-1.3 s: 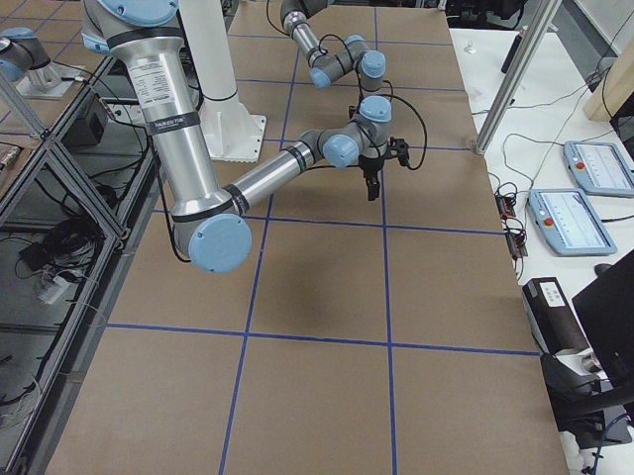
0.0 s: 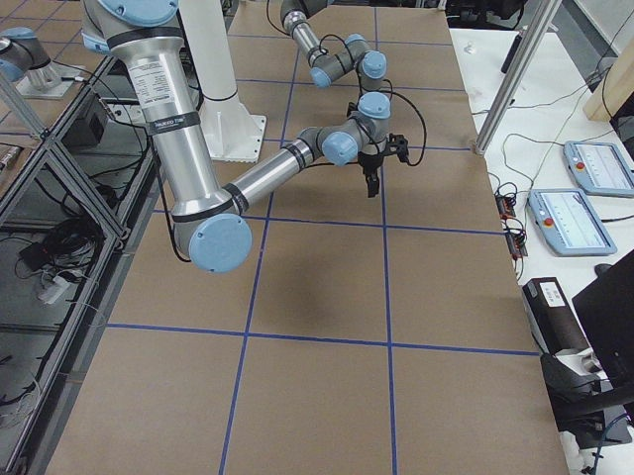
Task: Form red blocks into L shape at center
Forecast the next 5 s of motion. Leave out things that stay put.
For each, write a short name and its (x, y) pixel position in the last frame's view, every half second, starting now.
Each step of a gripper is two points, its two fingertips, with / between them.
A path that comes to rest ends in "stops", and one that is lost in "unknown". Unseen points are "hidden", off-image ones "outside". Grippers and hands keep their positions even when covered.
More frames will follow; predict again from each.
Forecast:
robot's left gripper: (352, 121)/(373, 123) (354, 115)/(373, 117) (360, 113)/(366, 114) (363, 116)/(363, 116) (364, 119)/(364, 119) (365, 119)/(365, 119) (364, 121)/(364, 121) (363, 121)/(363, 121) (361, 123)/(361, 123) (366, 113)/(366, 113) (378, 91)/(378, 91)

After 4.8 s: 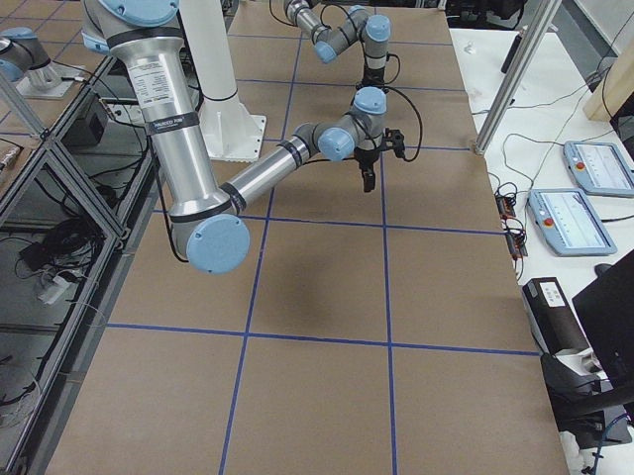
robot's left gripper: (372, 101)/(372, 101) (387, 79)/(387, 80) (386, 47)/(393, 54) (380, 7)/(384, 17) outside outside outside stops
robot's right gripper: (362, 169)/(367, 191) (370, 175)/(373, 197) (373, 201)/(376, 226) (365, 245)/(368, 274) (352, 272)/(353, 306) (348, 283)/(348, 317) stops

